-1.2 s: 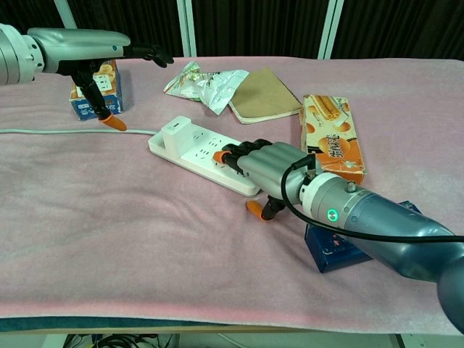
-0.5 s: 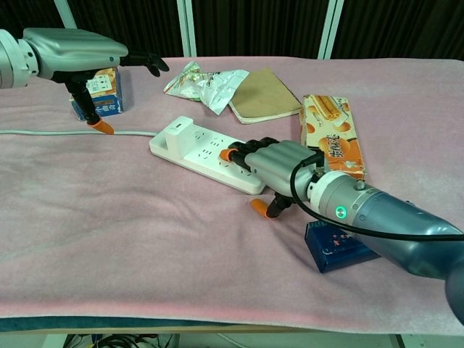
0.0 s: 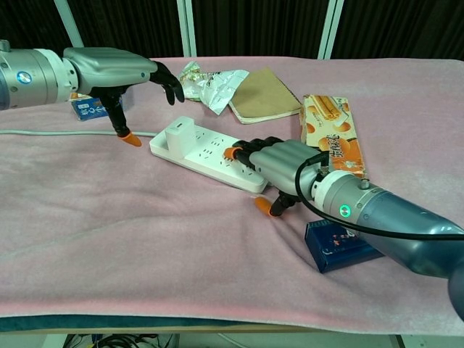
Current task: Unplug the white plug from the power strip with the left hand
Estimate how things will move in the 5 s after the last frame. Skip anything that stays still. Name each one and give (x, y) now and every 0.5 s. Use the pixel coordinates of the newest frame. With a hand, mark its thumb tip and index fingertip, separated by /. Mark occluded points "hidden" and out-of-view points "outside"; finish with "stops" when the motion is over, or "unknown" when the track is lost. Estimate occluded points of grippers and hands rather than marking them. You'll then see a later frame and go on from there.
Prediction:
white plug: (181, 137) (183, 137) (184, 137) (182, 138) (182, 138) (182, 138) (185, 136) (182, 134) (178, 132) (175, 132) (173, 130)
white power strip: (211, 158) (215, 155) (215, 154) (213, 155) (213, 156) (213, 156) (215, 154) (213, 153) (209, 152) (205, 153) (202, 155)
left robot hand: (141, 145)/(173, 104) (167, 156)/(188, 118) (177, 152)/(189, 118) (175, 159)/(190, 122) (175, 162)/(191, 123) (180, 164)/(196, 130) (182, 159)/(198, 128) (180, 157)/(197, 129) (176, 155)/(194, 132) (172, 154)/(192, 135) (168, 151)/(189, 134)
right robot hand: (256, 200)/(225, 154) (262, 195)/(232, 150) (264, 194)/(235, 149) (261, 196)/(231, 149) (260, 196)/(230, 149) (260, 196)/(231, 149) (263, 195)/(234, 147) (265, 195)/(235, 147) (265, 195)/(235, 147) (264, 197)/(232, 150) (264, 199)/(229, 152)

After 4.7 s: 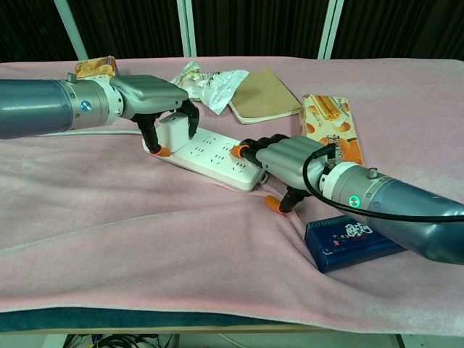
white plug: (174, 132) (172, 128) (168, 129) (168, 123) (165, 119) (167, 115) (166, 89) (113, 76) (42, 113) (29, 145) (57, 159)
white power strip: (204, 155) (201, 155) (197, 156) (196, 152) (195, 151) (195, 157) stops
left robot hand: (170, 154)/(191, 136) (167, 149)/(188, 133) (163, 151)/(184, 136) (163, 145)/(185, 127) (161, 141)/(182, 119) (166, 138)/(185, 112) (167, 114)/(185, 86) (115, 104)/(134, 75) (42, 142)/(68, 111) (22, 174)/(47, 138) (19, 198)/(54, 138)
right robot hand: (265, 199)/(231, 152) (264, 200)/(228, 153) (264, 201)/(224, 155) (264, 203)/(224, 155) (264, 204)/(223, 156) (263, 205)/(223, 159) (264, 206)/(223, 160) (272, 160)/(238, 102) (380, 117)/(352, 55) (451, 122)/(424, 59) outside

